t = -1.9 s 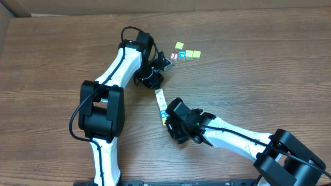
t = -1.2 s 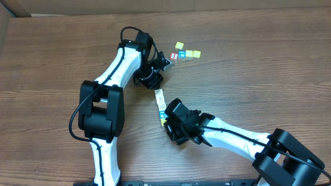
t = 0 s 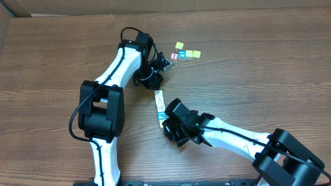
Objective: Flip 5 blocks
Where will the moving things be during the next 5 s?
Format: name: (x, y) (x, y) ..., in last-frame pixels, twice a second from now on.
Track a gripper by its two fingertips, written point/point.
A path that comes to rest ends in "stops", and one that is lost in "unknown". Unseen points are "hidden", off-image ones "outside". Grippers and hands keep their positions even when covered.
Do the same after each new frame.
robot's left gripper: (157, 88)/(157, 88) (156, 87)/(157, 88) (154, 77)/(154, 77) (131, 56)/(131, 56) (112, 61)/(117, 59) (111, 62)/(115, 60) (111, 62)/(115, 60) (111, 62)/(115, 61) (112, 64)/(114, 63) (101, 68)/(124, 59) (101, 68)/(124, 59)
robot's right gripper: (165, 133)/(165, 133) (165, 132)/(165, 132) (173, 121)/(173, 121) (184, 112)/(184, 112) (174, 121)/(174, 121) (173, 120)/(173, 120) (170, 122)/(170, 122) (169, 122)/(169, 122) (179, 118)/(182, 118) (187, 88)/(212, 87) (191, 86)/(215, 84)

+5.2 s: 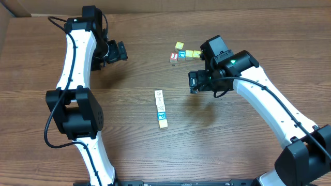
robot's right gripper: (191, 86)/(215, 84) (191, 86)/(215, 84) (191, 86)/(215, 84) (192, 82)/(218, 80) (210, 79)/(239, 74) (262, 106)/(295, 96) (296, 135)/outside (275, 114)/(307, 107) (249, 106)/(281, 96) (231, 110)/(258, 102) (231, 111)/(258, 102)

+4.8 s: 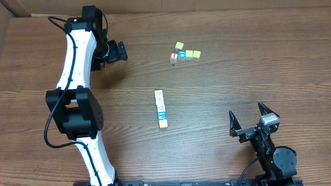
robot's left gripper: (101, 68)/(124, 59) (101, 68)/(124, 59) (102, 68)/(124, 59) (100, 53)/(126, 44) (65, 50)/(99, 39) (39, 102)/(80, 91) (55, 123)/(92, 116) (44, 120)/(84, 121) (62, 105)/(97, 106) (82, 104)/(109, 103) (92, 112)/(117, 109)

